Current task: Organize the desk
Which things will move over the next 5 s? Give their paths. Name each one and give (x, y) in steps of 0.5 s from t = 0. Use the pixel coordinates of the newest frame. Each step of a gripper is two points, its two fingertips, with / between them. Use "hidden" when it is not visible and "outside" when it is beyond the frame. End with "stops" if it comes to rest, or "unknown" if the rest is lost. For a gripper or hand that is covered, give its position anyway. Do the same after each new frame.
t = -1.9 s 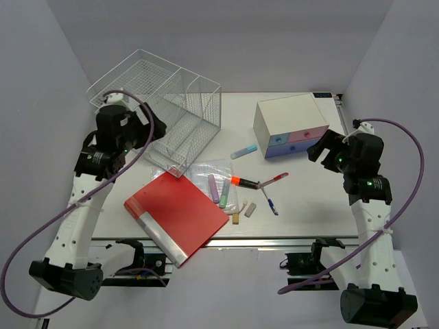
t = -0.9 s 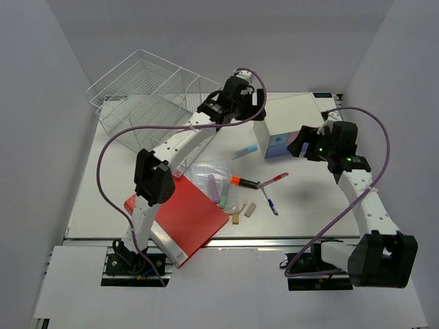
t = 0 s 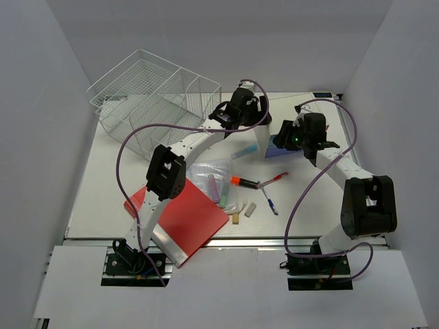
small light blue drawer: (278, 137) (278, 137) (282, 149) stops
grey eraser: (250, 210) (250, 210) (250, 210) (250, 210) (250, 210) (250, 209) (256, 192) (271, 146) (282, 148) stops
robot's left gripper: (253, 120)/(270, 119) (255, 120)/(271, 120) (255, 120)/(271, 120) (248, 122)/(268, 121) (191, 158)/(214, 154) (175, 183)/(197, 175) (176, 184)/(198, 176) (187, 189)/(210, 186) (209, 198)/(231, 199) (225, 214)/(245, 220) (232, 216)/(246, 221)
robot's right gripper: (274, 140)/(283, 141) (276, 141)/(279, 142) (282, 161)/(285, 161) (276, 170)/(294, 171) (246, 209)/(266, 205) (245, 210)/(259, 208) (253, 207)/(254, 207) (273, 135)/(276, 136) (274, 134)/(292, 133) (285, 141)/(309, 143) (291, 149)/(314, 151)

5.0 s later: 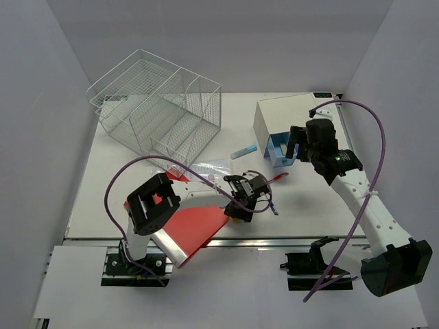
small light blue drawer: (282, 149) (282, 149) (282, 149) (282, 149) (282, 149) (282, 149) (281, 148) (278, 140) (275, 134) stops
yellow eraser: (235, 219) (239, 215) hidden hidden (279, 146) (281, 147) (281, 147) hidden hidden hidden hidden
robot's left gripper: (234, 216)/(246, 220) (239, 211)/(244, 213) (271, 122)/(277, 123) (280, 118)/(284, 120) (271, 128)/(291, 134) (257, 111)/(279, 114) (252, 117)/(272, 118) (253, 119)/(272, 119) stops
robot's right gripper: (291, 149)/(314, 151) (295, 148)/(319, 151) (311, 145)/(335, 154) (313, 151)/(336, 161) (313, 154)/(336, 163) (294, 172)/(309, 175) (285, 165)/(287, 166) (281, 149)/(283, 150) (277, 134)/(285, 136) (297, 134)/(312, 137) (300, 131)/(308, 132)

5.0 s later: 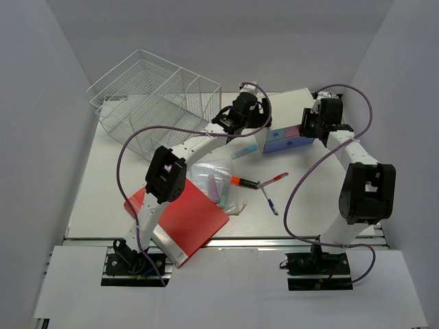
pink drawer: (302, 127) (301, 126) (301, 125) (301, 125) (301, 126) (304, 131) (309, 139) stops
blue pen: (268, 199) (268, 199) (268, 199) (268, 199) (268, 199) (268, 199) (268, 199) (268, 199) (268, 199) (262, 196) (259, 180)
robot's left gripper: (251, 120)/(270, 120) (250, 120)/(269, 120) (250, 120)/(269, 120) (250, 120)/(269, 120) (251, 119)/(270, 121) (250, 119)/(269, 120) (251, 119)/(270, 120) (241, 120)/(262, 123) (184, 156)/(208, 155) (176, 167)/(199, 164) (180, 166)/(204, 164)
robot's right gripper: (301, 130)/(307, 130) (307, 131)/(307, 131) (302, 136)/(311, 136) (297, 131)/(306, 130) (301, 129)/(304, 128) (310, 145)/(313, 145) (311, 156)/(320, 156) (291, 160)/(311, 159) (259, 203)/(276, 198) (265, 204)/(265, 204) (258, 176)/(258, 176)

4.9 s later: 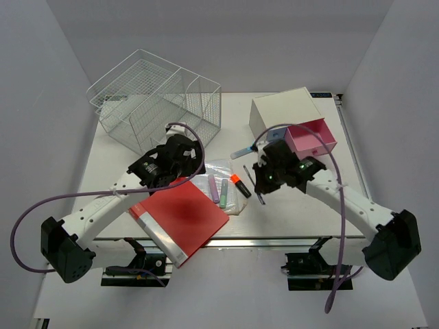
blue pen: (254, 185) (299, 141) (310, 135) (310, 139) stops
red pen: hidden (272, 182) (272, 182) (272, 182) (272, 182) (273, 182) (283, 156) (320, 132) (319, 130) (313, 138) (312, 140)
robot's left gripper: (178, 166)/(202, 164) (201, 157)/(222, 162) (229, 153)/(245, 166) (255, 163)/(266, 181) (262, 175)/(269, 190) (263, 189)/(263, 189) (275, 155)/(275, 155) (309, 139)/(309, 139) (310, 132)/(312, 135) (298, 122)/(313, 139) (236, 80)/(258, 81)
robot's right gripper: (257, 189)/(257, 189) (307, 134)/(307, 134) (306, 133)/(310, 137) (314, 119)/(329, 133) (334, 126)/(353, 142) (340, 131)/(360, 148) (340, 136)/(360, 151) (352, 139)/(371, 157) (350, 140)/(370, 158) (347, 141)/(368, 157) (328, 156)/(346, 171)

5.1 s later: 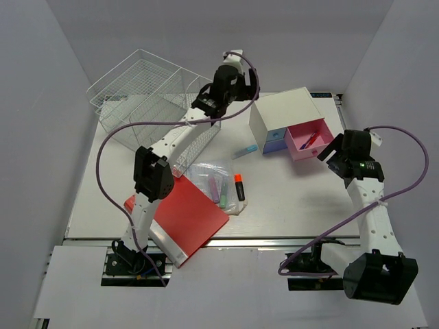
pink drawer: (310, 139) (310, 139) (306, 133) (301, 125) (300, 124) (300, 124) (300, 123) stops
robot's left gripper: (238, 87)/(259, 88) (248, 113)/(268, 114) stops
robot's right gripper: (325, 157)/(343, 172) (316, 160)/(327, 167) (306, 144)/(311, 148) (294, 129)/(303, 134) (289, 138)/(301, 138) (285, 144)/(296, 143) (285, 140)/(293, 139) (285, 141)/(292, 140) (291, 140)/(291, 140) (288, 143)/(294, 142) (285, 139)/(292, 138)

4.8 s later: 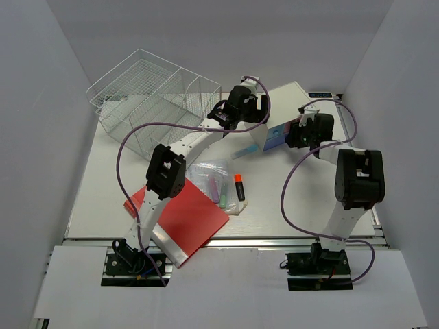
wide dark blue drawer: (287, 135) (287, 135) (287, 135) (288, 139) (289, 143) (293, 150) stops
orange and black highlighter: (239, 188) (239, 188) (239, 188) (239, 188) (239, 188) (239, 188) (239, 188) (239, 188) (239, 188) (245, 176) (274, 159)
robot's left gripper: (248, 112)/(267, 115) (248, 112)/(267, 115) (248, 112)/(267, 116) (248, 112)/(267, 116) (248, 112)/(267, 115) (248, 113)/(267, 115) (248, 112)/(267, 115) (214, 120)/(237, 121) (172, 169)/(195, 164) (180, 173)/(203, 169) (191, 177)/(213, 174)
robot's right gripper: (286, 139)/(294, 138) (284, 140)/(291, 138) (285, 139)/(289, 138) (286, 139)/(289, 138) (291, 147)/(294, 146) (297, 162)/(300, 162) (291, 164)/(309, 165) (235, 186)/(253, 178) (237, 194)/(249, 191) (243, 179)/(248, 178) (280, 148)/(286, 150)

